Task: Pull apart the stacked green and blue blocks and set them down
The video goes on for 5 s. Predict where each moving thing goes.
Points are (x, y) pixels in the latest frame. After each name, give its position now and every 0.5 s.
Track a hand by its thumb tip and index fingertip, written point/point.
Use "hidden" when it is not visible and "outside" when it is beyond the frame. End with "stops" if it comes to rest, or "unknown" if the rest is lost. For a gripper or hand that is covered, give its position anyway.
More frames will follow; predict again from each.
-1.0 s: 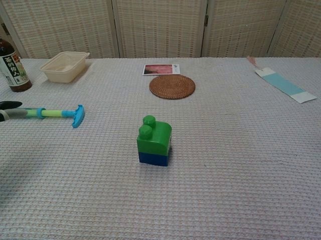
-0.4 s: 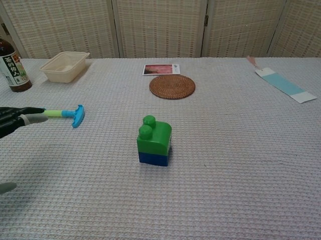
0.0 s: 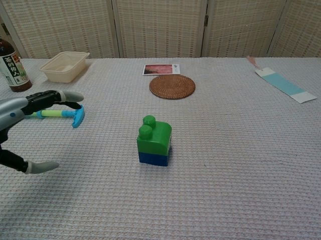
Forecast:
green toy block: (154, 136) (154, 136) (154, 136) (154, 136) (153, 133) (150, 125) (144, 107) (142, 93) (141, 90) (142, 92) (144, 93)
blue toy block: (155, 151) (155, 151) (155, 151) (155, 151) (154, 147) (152, 139) (149, 123) (149, 110) (149, 107) (150, 109) (151, 111)
left robot hand: (59, 164)/(83, 98) (112, 148)/(126, 89) (143, 151)/(153, 97) (146, 149)/(156, 107) (147, 147)/(155, 110) (145, 139)/(150, 106) (139, 122)/(142, 88) (137, 106)/(139, 74) (136, 102)/(139, 71) (137, 104)/(140, 73) (139, 105)/(142, 74)
right robot hand: outside outside outside outside outside outside (293, 136)/(261, 89) (238, 132)/(213, 90) (187, 124)/(171, 86) (166, 122)/(155, 87) (160, 121)/(153, 90)

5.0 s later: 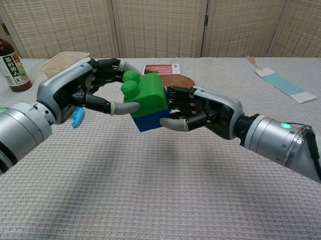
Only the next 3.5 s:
green toy block: (144, 94) (144, 84) (141, 71) (118, 85) (90, 124) (89, 140) (94, 143) (94, 143)
blue toy block: (151, 112) (148, 110) (154, 115) (183, 112) (238, 118) (248, 132) (245, 133) (243, 133)
left robot hand: (139, 106)/(142, 75) (139, 96)/(140, 64) (136, 82)/(136, 50) (114, 96)/(116, 65) (85, 136)/(89, 107) (82, 151)/(89, 118) (70, 149)/(82, 94) (7, 162)/(33, 103)
right robot hand: (160, 121)/(153, 90) (157, 121)/(152, 92) (162, 128)/(157, 98) (193, 125)/(182, 95) (251, 128)/(230, 100) (264, 138)/(240, 111) (280, 121)/(245, 83) outside

